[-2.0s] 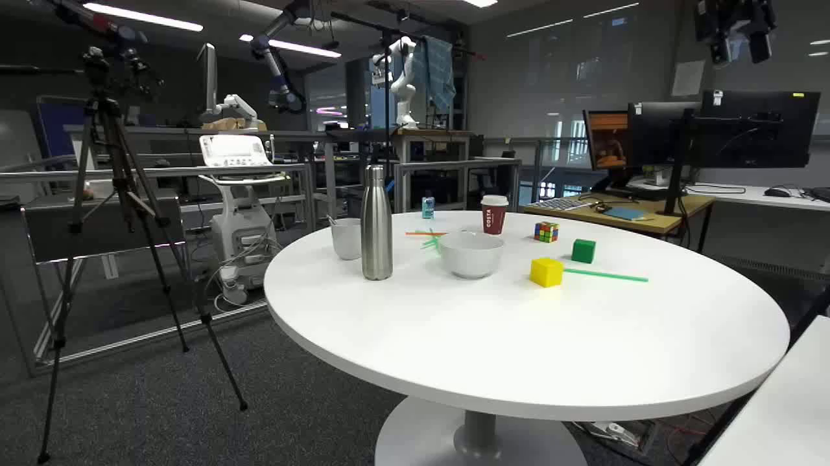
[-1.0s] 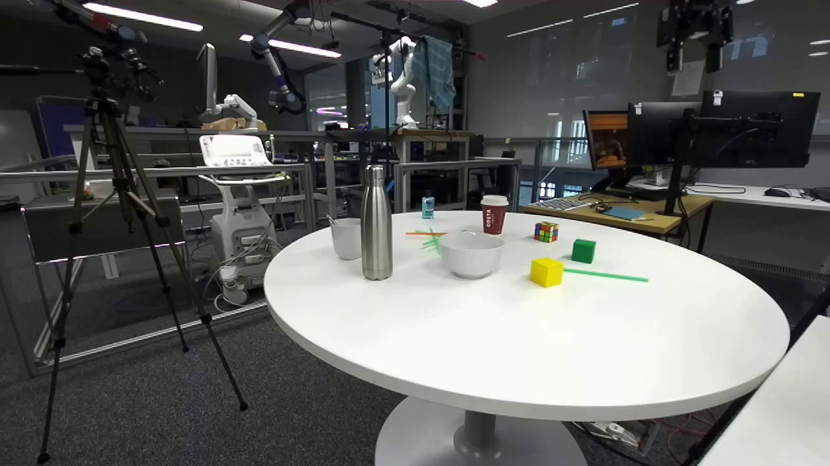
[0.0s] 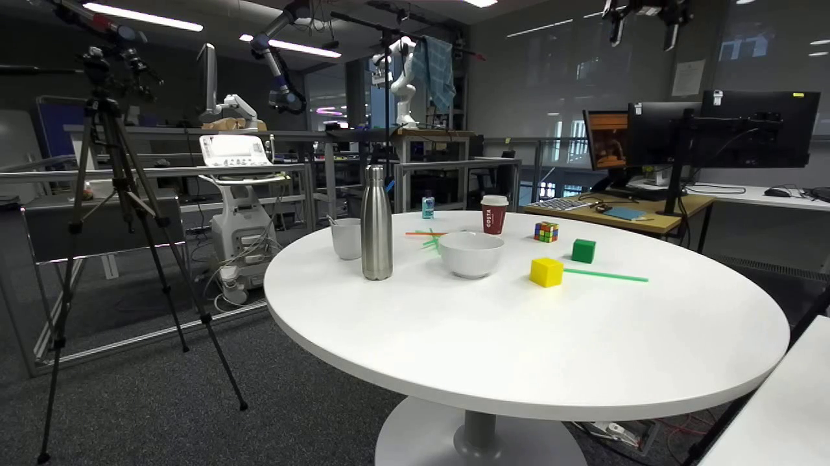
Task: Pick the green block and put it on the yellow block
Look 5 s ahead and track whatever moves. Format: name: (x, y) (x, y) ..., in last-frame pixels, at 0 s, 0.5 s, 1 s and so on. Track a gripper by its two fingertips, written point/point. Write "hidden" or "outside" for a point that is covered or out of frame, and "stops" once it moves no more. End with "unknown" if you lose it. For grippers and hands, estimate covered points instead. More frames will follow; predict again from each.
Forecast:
gripper: (666, 52)/(618, 48) (651, 82)/(608, 78) (648, 120)/(608, 117) (628, 140)/(593, 138) (595, 144)/(564, 141) (596, 150)/(565, 148) (596, 152)/(565, 150) (590, 181)/(560, 181) (594, 202)/(566, 205) (603, 212)/(578, 216) (609, 218)/(592, 225)

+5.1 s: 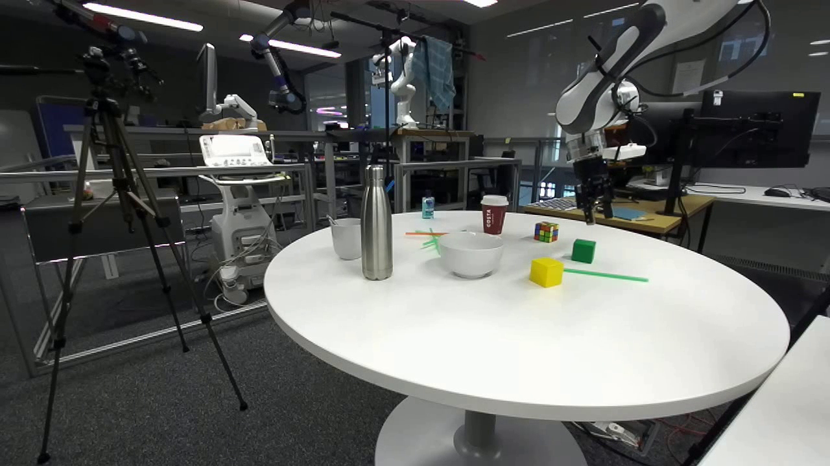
gripper: (609, 219)/(592, 225) (598, 223)/(590, 230) (595, 231)/(591, 237) (591, 237)/(588, 243) (589, 238)/(584, 245) (586, 242)/(578, 248) (585, 242)/(578, 249) (587, 245)/(583, 251) (588, 251)/(586, 255) (588, 248)/(585, 251) (587, 233)/(583, 236)

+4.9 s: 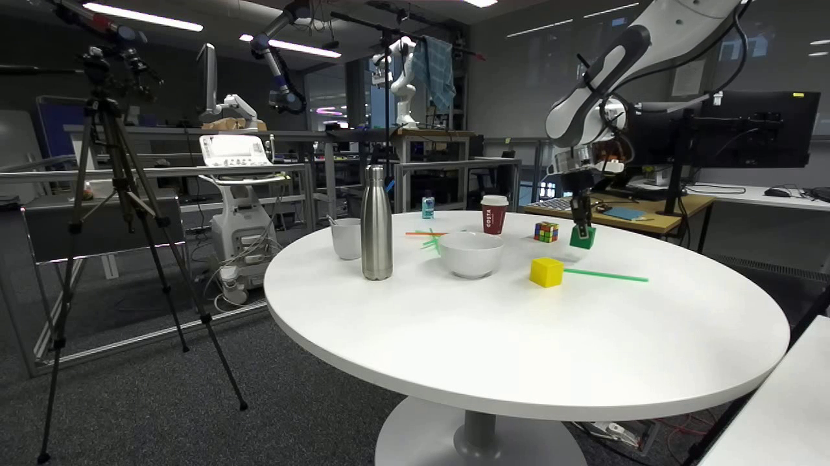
green block: (582, 237) (576, 230) (574, 227) (571, 229) (566, 232) (560, 234) (555, 235) (552, 238) (549, 241) (551, 247) (552, 250)
gripper: (588, 236)/(584, 239) (583, 229)/(577, 231) (582, 226)/(572, 227) (580, 228)/(567, 229) (576, 232)/(560, 233) (570, 233)/(554, 235) (568, 235)/(550, 236) (563, 238)/(544, 240) (560, 240)/(540, 242) (561, 247)/(542, 249) (566, 247)/(541, 250)

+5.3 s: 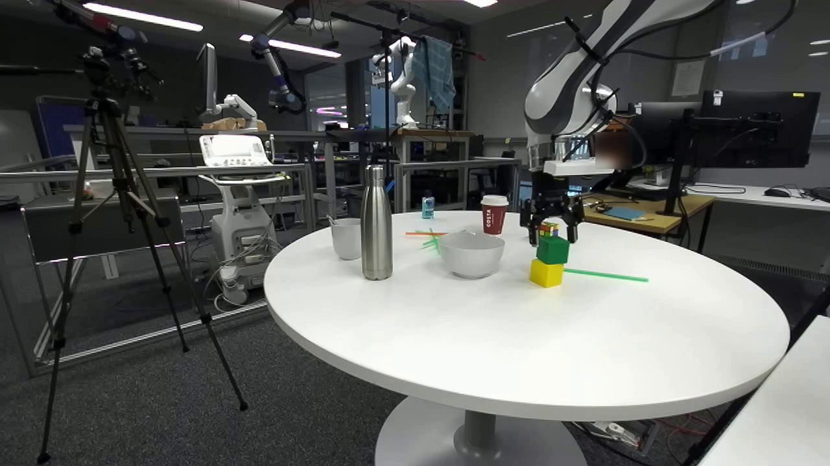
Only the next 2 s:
gripper: (570, 244)/(537, 248) (570, 242)/(536, 245) (568, 220)/(534, 222) (563, 203)/(529, 203) (562, 190)/(528, 189)

